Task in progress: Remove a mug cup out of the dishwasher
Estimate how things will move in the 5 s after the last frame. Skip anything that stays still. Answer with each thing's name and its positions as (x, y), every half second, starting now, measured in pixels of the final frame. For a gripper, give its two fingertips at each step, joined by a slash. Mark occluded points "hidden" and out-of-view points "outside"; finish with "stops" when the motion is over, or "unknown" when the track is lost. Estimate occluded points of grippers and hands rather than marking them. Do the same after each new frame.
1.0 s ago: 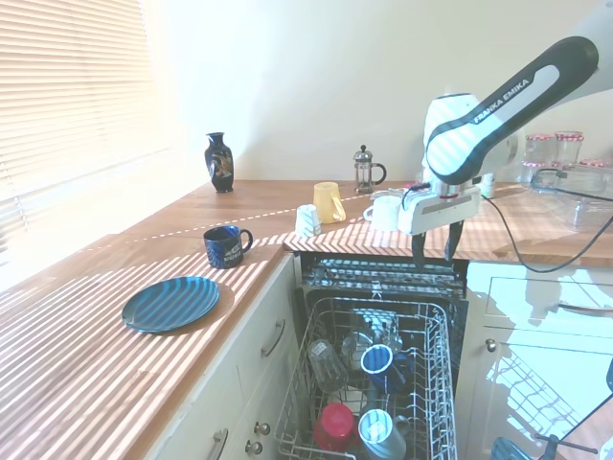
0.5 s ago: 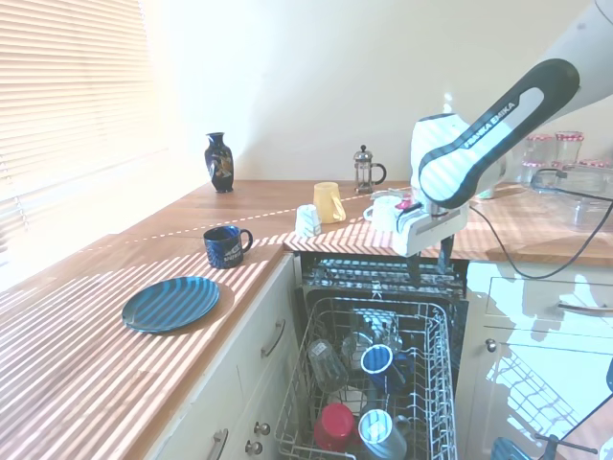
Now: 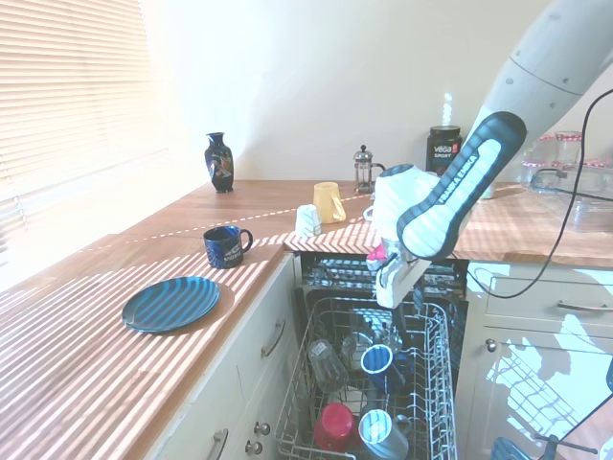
dark blue mug with white rim: (385, 369) (385, 369) (385, 369) (385, 369) (385, 369) (385, 369) (384, 370) (383, 370) (382, 371) (367, 360) (351, 349)
gripper: (417, 308)/(402, 329) (411, 326)/(406, 353) (399, 339)/(401, 367) (396, 351)/(401, 380) (398, 353)/(402, 382) (397, 361)/(401, 390) (398, 361)/(401, 388) (399, 367)/(400, 378) (400, 372)/(400, 374) (393, 367)/(393, 368) (374, 352)/(374, 353)

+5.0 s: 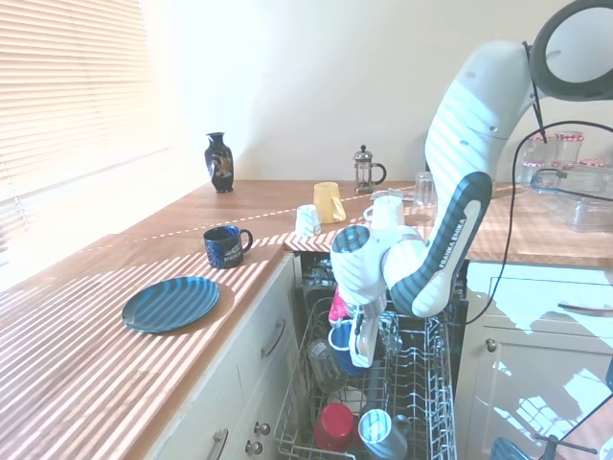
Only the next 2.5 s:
dark blue mug with white rim: (351, 349) (341, 278) (351, 222) (359, 207) (357, 211) (355, 215)
gripper: (374, 352)/(374, 353) (350, 290)/(350, 290) (365, 227)/(364, 227) (360, 220)/(360, 220) (364, 218)/(364, 218) (367, 225)/(366, 226)

